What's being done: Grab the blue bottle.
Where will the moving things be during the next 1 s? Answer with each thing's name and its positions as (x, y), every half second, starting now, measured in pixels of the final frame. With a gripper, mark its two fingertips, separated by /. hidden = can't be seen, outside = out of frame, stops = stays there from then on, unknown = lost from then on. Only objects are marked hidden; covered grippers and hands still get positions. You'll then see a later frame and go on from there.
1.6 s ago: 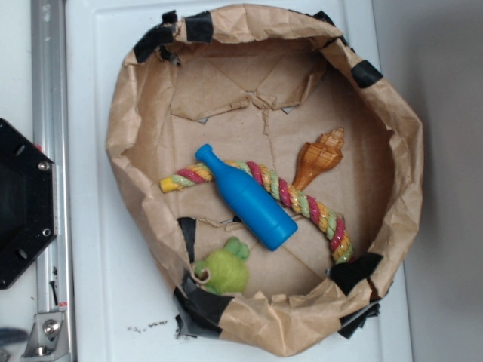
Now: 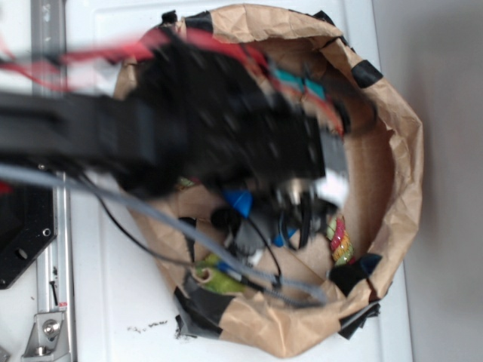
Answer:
orange conch shell: (320, 157) (335, 160) (334, 160)
black robot gripper: (232, 243)/(276, 163) (227, 256)/(271, 170) (223, 277)/(278, 175)

